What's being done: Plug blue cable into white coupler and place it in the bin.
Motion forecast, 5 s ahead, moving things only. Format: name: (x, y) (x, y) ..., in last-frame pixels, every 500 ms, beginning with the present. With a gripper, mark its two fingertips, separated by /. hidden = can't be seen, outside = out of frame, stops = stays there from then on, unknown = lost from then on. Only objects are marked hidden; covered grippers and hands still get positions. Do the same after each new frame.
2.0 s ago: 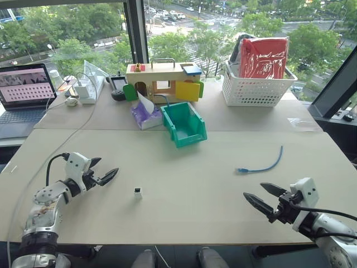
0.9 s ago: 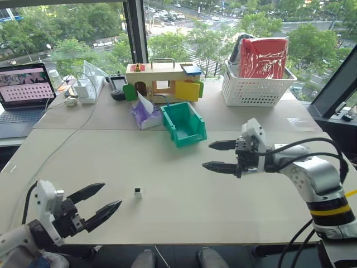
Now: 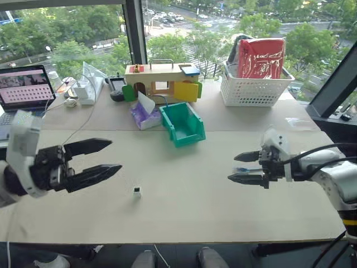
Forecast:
blue network cable: (263, 167) (263, 167) (263, 167) (248, 172) (215, 180) (217, 181) (217, 181) (225, 154) (219, 165) (221, 173) (222, 175)
left gripper: (113, 142)/(122, 166) (155, 146)/(154, 170) (149, 160)/(148, 183) (159, 165)/(158, 189) (180, 175)/(173, 199) (190, 175)/(188, 197) (190, 176)/(189, 188) (203, 159)/(205, 164) (199, 174)/(201, 178) (199, 182)/(201, 186) (201, 183)/(204, 188)
right gripper: (234, 159)/(228, 177) (246, 161)/(239, 176) (241, 166)/(238, 173) (223, 171)/(222, 176) (189, 179)/(188, 188) (209, 154)/(204, 175) (219, 150)/(211, 171) (224, 179)/(218, 194) (217, 186)/(218, 193) (210, 176)/(212, 182) (197, 173)/(200, 183)

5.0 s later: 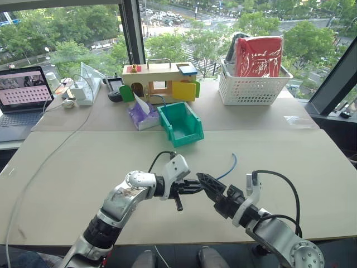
blue network cable: (222, 175) (223, 175) (224, 173) (229, 167) (249, 147) (234, 106) (214, 95) (210, 91) (216, 90) (219, 89) (234, 100)
white coupler: hidden hidden hidden hidden hidden (137, 194) (137, 194) (137, 194) (137, 194) (134, 193) (149, 167)
left gripper: (201, 183)/(204, 188) (202, 183)/(205, 187) (203, 182)/(206, 187) (208, 175)/(211, 180) (201, 166)/(214, 186) (149, 109)/(169, 120) (108, 127)/(131, 136) (111, 188)/(136, 195) (127, 191)/(150, 197) (133, 188)/(142, 189) (153, 162)/(158, 168)
right gripper: (197, 173)/(200, 183) (200, 173)/(204, 183) (206, 179)/(208, 183) (211, 175)/(213, 178) (231, 155)/(233, 159) (215, 121)/(216, 125) (198, 113)/(199, 116) (196, 116)/(198, 119) (201, 115)/(203, 118) (205, 114)/(206, 118) (214, 123)/(216, 126)

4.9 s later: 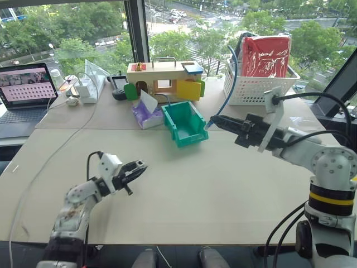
blue network cable: (229, 92) (255, 133) (240, 153) (229, 162) (226, 163) (225, 165) (224, 166) (223, 164) (221, 161) (220, 162) (219, 162)
white coupler: (138, 165) (194, 171) (198, 181) (198, 183) (198, 183) (197, 183) (197, 183) (197, 183) (197, 183) stops
left gripper: (142, 161)/(147, 166) (197, 168)/(201, 176) (201, 178)/(204, 186) (201, 179)/(204, 188) (200, 179)/(204, 188) (200, 179)/(204, 188) (200, 180)/(204, 188) (200, 180)/(203, 188) (200, 180)/(203, 189) (201, 182)/(204, 190) (200, 183)/(204, 192)
right gripper: (210, 117)/(212, 121) (229, 145)/(230, 150) (217, 163)/(218, 168) (209, 173)/(210, 177) (208, 173)/(209, 177) (208, 173)/(208, 177) (207, 174)/(208, 178) (206, 174)/(207, 178) (204, 174)/(205, 178) (204, 176)/(205, 180) (203, 178)/(204, 182)

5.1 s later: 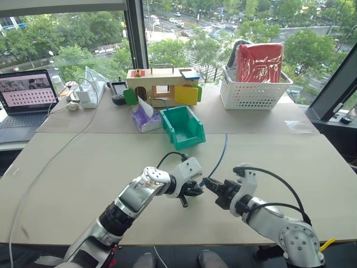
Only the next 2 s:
blue network cable: (218, 162) (220, 151) (223, 83) (200, 97) (192, 113)
white coupler: (197, 186) (198, 175) (199, 117) (188, 125) (184, 134)
left gripper: (200, 184)/(204, 192) (199, 185)/(207, 199) (176, 158)/(188, 174) (148, 146)/(166, 158) (131, 142)/(151, 154)
right gripper: (203, 178)/(204, 182) (206, 163)/(208, 166) (205, 104)/(206, 108) (197, 97)/(199, 101) (202, 84)/(206, 91)

